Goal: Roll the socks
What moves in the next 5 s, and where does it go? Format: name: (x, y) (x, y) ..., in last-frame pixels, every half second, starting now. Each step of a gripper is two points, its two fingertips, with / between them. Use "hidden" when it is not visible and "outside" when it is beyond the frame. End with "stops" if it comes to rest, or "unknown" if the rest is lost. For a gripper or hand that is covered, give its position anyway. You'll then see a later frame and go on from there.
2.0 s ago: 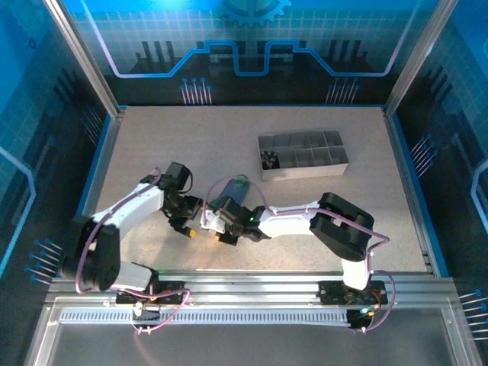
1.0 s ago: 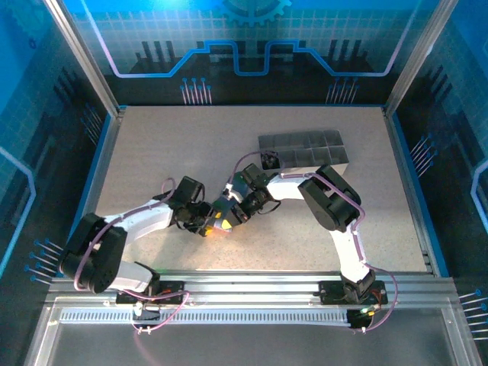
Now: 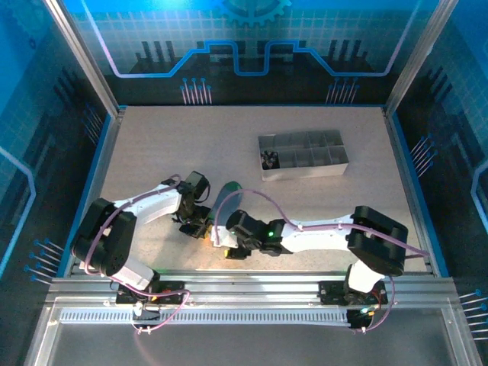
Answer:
robot's left gripper: (207, 235)/(208, 234) (206, 234)/(207, 233) (193, 233)/(201, 210) (198, 234)/(203, 218) (208, 225)/(208, 225) (203, 234)/(204, 233) (200, 233)/(201, 232) (191, 236)/(197, 216) (201, 233)/(207, 218) (210, 227)/(210, 227) (202, 236)/(203, 234)
robot's right gripper: (228, 249)/(230, 229) (215, 238)/(215, 231) (216, 232)/(216, 231) (218, 228)/(218, 228) (219, 230)/(221, 229) (221, 251)/(220, 231) (214, 232)/(213, 231) (215, 230)/(215, 229) (216, 228)/(217, 227) (222, 232)/(224, 225) (219, 246)/(220, 228)

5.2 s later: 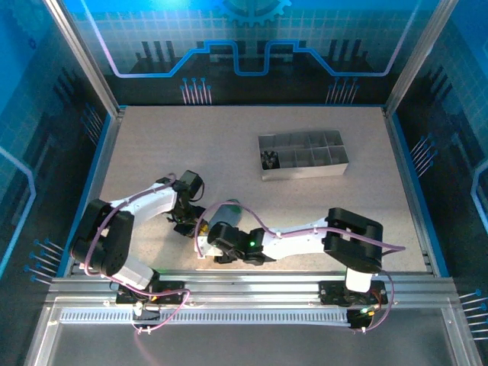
robot's left gripper: (202, 236)/(203, 234) (197, 236)/(204, 224) (196, 230)/(206, 214) (202, 237)/(212, 224) (209, 233)/(212, 228) (208, 232)/(212, 227) (208, 232)/(212, 227) (199, 233)/(210, 218) (196, 226)/(207, 209) (200, 235)/(209, 222) (208, 230)/(214, 223)
robot's right gripper: (216, 250)/(216, 233) (214, 236)/(214, 235) (219, 234)/(220, 233) (220, 231)/(220, 231) (230, 238)/(235, 228) (226, 245)/(226, 229) (224, 235)/(224, 220) (222, 230)/(223, 229) (220, 232)/(221, 231) (221, 232)/(221, 231) (226, 233)/(229, 227)

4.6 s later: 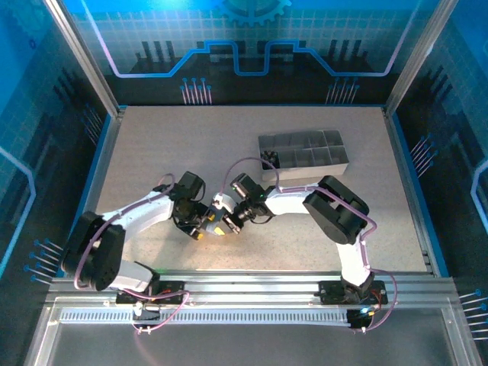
robot's left gripper: (202, 234)/(211, 221) (208, 230)/(214, 223) (208, 230)/(214, 223) (207, 230)/(214, 222) (191, 233)/(205, 212) (197, 226)/(208, 210) (207, 225)/(218, 215) (211, 224)/(213, 222) (207, 231)/(209, 229) (208, 231)/(210, 229) (195, 227)/(208, 204)
robot's right gripper: (221, 231)/(222, 230) (234, 238)/(240, 227) (222, 238)/(226, 219) (220, 227)/(220, 225) (221, 227)/(221, 227) (223, 225)/(224, 225) (227, 223)/(227, 223) (240, 233)/(246, 223) (219, 242)/(224, 227) (216, 234)/(218, 229) (216, 228)/(216, 227)

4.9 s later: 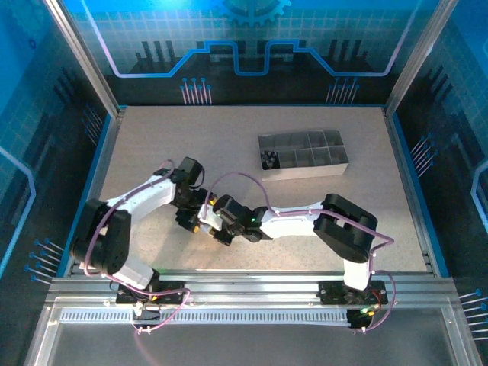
grey-blue socks with green toes: (210, 220) (212, 220) (215, 220) (218, 220) (219, 220) (217, 218) (214, 212) (230, 188) (270, 163) (284, 152) (284, 157)
robot's left gripper: (198, 227)/(212, 207) (195, 227)/(206, 208) (207, 224)/(213, 216) (208, 222)/(212, 217) (209, 221)/(212, 217) (209, 220)/(213, 215) (195, 224)/(209, 203) (185, 201)/(198, 176) (199, 191)/(214, 175) (200, 196)/(216, 180) (200, 192)/(216, 177)
robot's right gripper: (214, 229)/(215, 228) (218, 224)/(219, 223) (220, 223)/(222, 221) (227, 228)/(237, 220) (220, 225)/(230, 219) (215, 224)/(221, 221) (212, 218)/(213, 218) (232, 195)/(234, 196) (270, 160)/(271, 161) (281, 149)/(282, 151) (281, 154)/(282, 156)

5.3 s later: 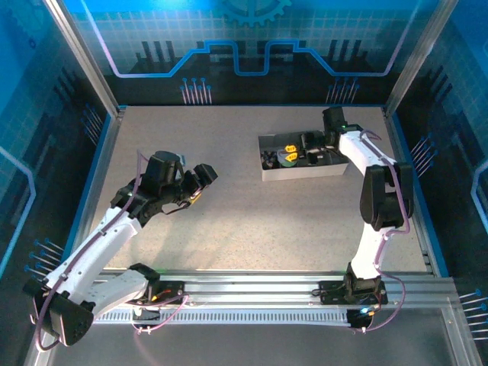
robot's left gripper: (200, 192)/(216, 177) (200, 191)/(215, 176) (200, 190)/(215, 175) (200, 189)/(214, 174) (200, 189)/(214, 174) (200, 189)/(214, 174) (200, 190)/(214, 175) (196, 187)/(211, 173) (179, 175)/(198, 167) (172, 175)/(193, 167) (143, 189)/(169, 173)
robot's right gripper: (286, 154)/(286, 156) (289, 152)/(289, 153) (288, 156)/(289, 158) (291, 152)/(293, 161) (294, 141)/(300, 155) (288, 146)/(292, 154) (283, 144)/(288, 151) (289, 139)/(296, 147) (284, 147)/(291, 155) (281, 139)/(289, 148) (328, 136)/(355, 147)

